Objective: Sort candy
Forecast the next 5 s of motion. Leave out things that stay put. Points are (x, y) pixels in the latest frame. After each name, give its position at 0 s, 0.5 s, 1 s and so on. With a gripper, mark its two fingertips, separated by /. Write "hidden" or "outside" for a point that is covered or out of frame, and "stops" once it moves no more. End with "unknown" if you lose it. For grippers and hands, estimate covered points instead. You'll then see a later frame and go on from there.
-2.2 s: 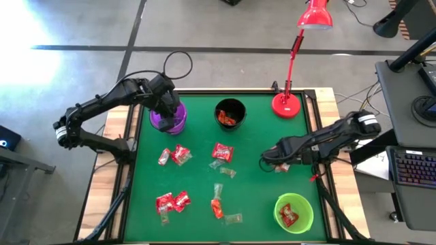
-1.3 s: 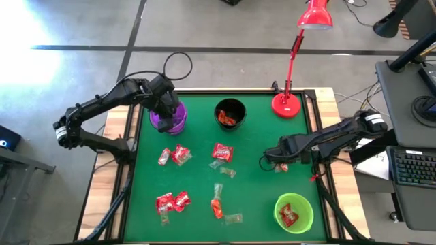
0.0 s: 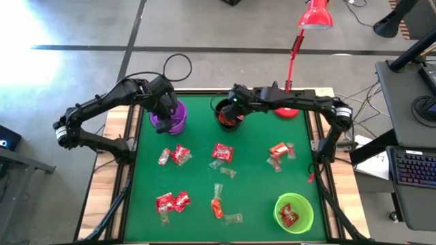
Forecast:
orange wrapped candy: (237, 116) (232, 120) (229, 120) (227, 119) stops
robot's left gripper: (172, 116)/(172, 119) (171, 116)/(172, 120) (168, 126)/(169, 130) (172, 151)/(172, 156) (175, 159)/(176, 163) (190, 174)/(191, 178) (196, 176)/(197, 180) (193, 176)/(195, 182) (185, 189)/(188, 195) (176, 199)/(179, 206) (179, 199)/(182, 205)
robot's right gripper: (234, 109)/(235, 109) (225, 107)/(227, 106) (224, 104)/(228, 100) (229, 104)/(234, 101) (252, 117)/(255, 112) (269, 110)/(273, 106) (268, 111)/(272, 106) (268, 112)/(271, 108) (269, 115)/(272, 110) (269, 118)/(272, 113) (269, 120)/(272, 116)

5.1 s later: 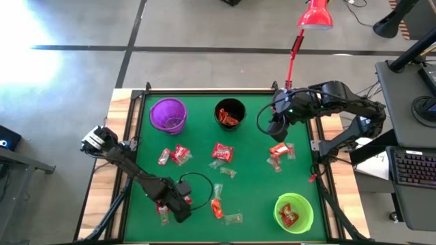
red candy packet: (183, 201) (184, 201) (192, 190) (206, 168) (215, 150) (215, 148) (215, 147) (217, 148) (219, 150) (237, 162) (265, 182)
robot's left gripper: (179, 200)/(182, 205) (182, 204)/(182, 204) (189, 195)/(189, 195) (205, 165)/(205, 165) (211, 149)/(211, 149) (217, 147)/(217, 147) (217, 146)/(217, 146) (217, 146)/(217, 146) (213, 140)/(214, 144) (199, 133)/(201, 139) (197, 133)/(198, 139)
robot's right gripper: (269, 121)/(272, 116) (269, 123)/(272, 117) (268, 132)/(269, 126) (255, 134)/(256, 128) (241, 147)/(241, 140) (229, 153)/(229, 146) (222, 151)/(222, 146) (221, 147)/(221, 147) (224, 149)/(224, 149) (248, 169)/(248, 169) (275, 189)/(275, 189)

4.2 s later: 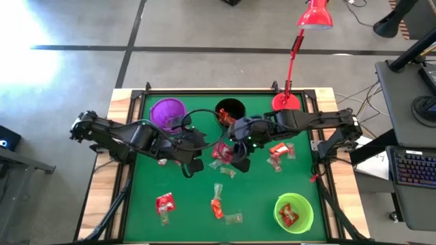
red candy packet: (220, 150) (248, 170) (276, 190) (289, 206) (289, 213) stops
robot's left gripper: (206, 135)/(208, 141) (198, 133)/(199, 139) (196, 133)/(198, 139) (193, 132)/(194, 139) (191, 132)/(192, 138) (185, 136)/(186, 143) (196, 143)/(196, 149) (205, 138)/(205, 144) (218, 147)/(217, 152) (221, 153)/(219, 158) (220, 149)/(220, 153)
robot's right gripper: (230, 154)/(230, 154) (258, 178)/(258, 178) (283, 198)/(283, 198) (299, 215)/(299, 215) (298, 217)/(302, 215) (277, 198)/(282, 197) (261, 170)/(265, 168) (260, 161)/(264, 160) (261, 143)/(265, 141) stops

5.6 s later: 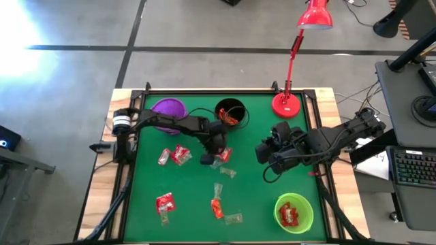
red candy packet: (223, 153) (223, 147) (223, 135) (224, 135) (229, 131) (229, 129) stops
robot's left gripper: (218, 153)/(218, 153) (217, 147)/(217, 147) (216, 136)/(216, 136) (217, 136)/(217, 136) (223, 133)/(223, 133) (224, 132)/(224, 132) stops
robot's right gripper: (262, 141)/(266, 139) (262, 144)/(266, 141) (262, 143)/(265, 141) (247, 142)/(253, 138) (238, 138)/(245, 136) (230, 134)/(237, 132) (229, 130)/(233, 129) (231, 130)/(231, 130) (231, 131)/(231, 131) (228, 133)/(228, 133) (227, 132)/(231, 130)

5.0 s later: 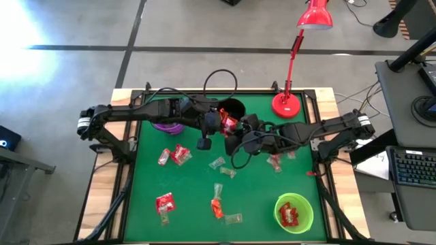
red candy packet: (228, 125) (228, 124) (228, 125) (229, 123) (229, 122) (229, 122) (231, 128) (246, 157) (269, 195) (289, 212) (287, 211)
robot's left gripper: (226, 129)/(226, 129) (224, 127)/(224, 127) (224, 126)/(224, 126) (226, 126)/(226, 126) (228, 127)/(228, 127) (228, 125)/(228, 125) (222, 122)/(222, 127) (215, 125)/(215, 131) (211, 126)/(210, 132) stops
robot's right gripper: (227, 132)/(231, 130) (227, 130)/(232, 128) (231, 132)/(237, 131) (230, 129)/(236, 127) (230, 123)/(236, 122) (231, 124)/(231, 124) (231, 127)/(231, 127) (251, 160)/(251, 160) (274, 198)/(274, 198) (296, 219)/(296, 219) (298, 220)/(298, 219)

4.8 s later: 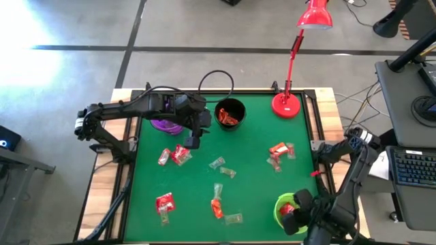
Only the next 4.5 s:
robot's left gripper: (210, 127)/(209, 132) (209, 129)/(208, 135) (201, 142)/(200, 148) (201, 157)/(201, 162) (209, 166)/(210, 172) (212, 187)/(211, 195) (216, 194)/(212, 201) (222, 201)/(217, 208) (218, 206)/(213, 211) (218, 206)/(213, 210)
robot's right gripper: (295, 217)/(295, 217) (296, 220)/(300, 219) (280, 187)/(286, 184) (271, 151)/(276, 147) (280, 142)/(284, 137) (282, 144)/(286, 139) (286, 138)/(291, 133) (285, 138)/(289, 135) (283, 140)/(287, 137) (281, 141)/(285, 139)

